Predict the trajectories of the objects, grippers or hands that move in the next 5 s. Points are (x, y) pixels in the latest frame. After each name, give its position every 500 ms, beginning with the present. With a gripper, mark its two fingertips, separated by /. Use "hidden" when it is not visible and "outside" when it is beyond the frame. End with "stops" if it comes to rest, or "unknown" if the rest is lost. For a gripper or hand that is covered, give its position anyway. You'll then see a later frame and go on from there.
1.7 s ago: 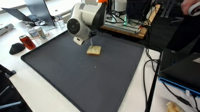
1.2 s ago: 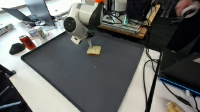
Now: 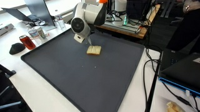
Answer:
metal dough scraper with markers: (89, 39) (88, 38) (87, 37) (89, 37) (92, 40) (92, 42) (92, 43) (95, 43) (98, 41) (103, 40) (106, 42)
gripper: (88, 34)/(88, 34) (88, 33)/(88, 33) (87, 33)/(87, 33) (89, 33)/(90, 33) (93, 39)/(93, 39) (94, 44)/(94, 44) (94, 45)/(94, 45) (96, 45)/(97, 45) (98, 43)/(98, 43) (102, 41)/(103, 41) (104, 41)/(104, 41)

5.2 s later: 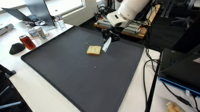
metal dough scraper with markers: (107, 44) (109, 50) (108, 54) (102, 54) (92, 53) (85, 52) (81, 51) (79, 48) (77, 44) (80, 41) (83, 37)
gripper: (105, 43)/(105, 43) (105, 47)/(106, 48) (106, 51)/(107, 51) (101, 51)/(101, 51) (93, 49)/(93, 49) (89, 49)/(89, 49) (86, 49)/(86, 49) (83, 49)/(84, 49) (84, 46)/(84, 46) (86, 43)/(87, 43) (89, 41)/(89, 41)

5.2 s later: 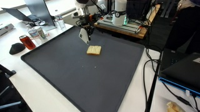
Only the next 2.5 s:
metal dough scraper with markers: (85, 35) (89, 36) (93, 38) (95, 40) (94, 38) (97, 33)
gripper: (90, 40)/(90, 40) (92, 40)/(92, 40) (97, 42)/(97, 42) (97, 44)/(97, 44) (97, 40)/(97, 40) (98, 34)/(99, 34)

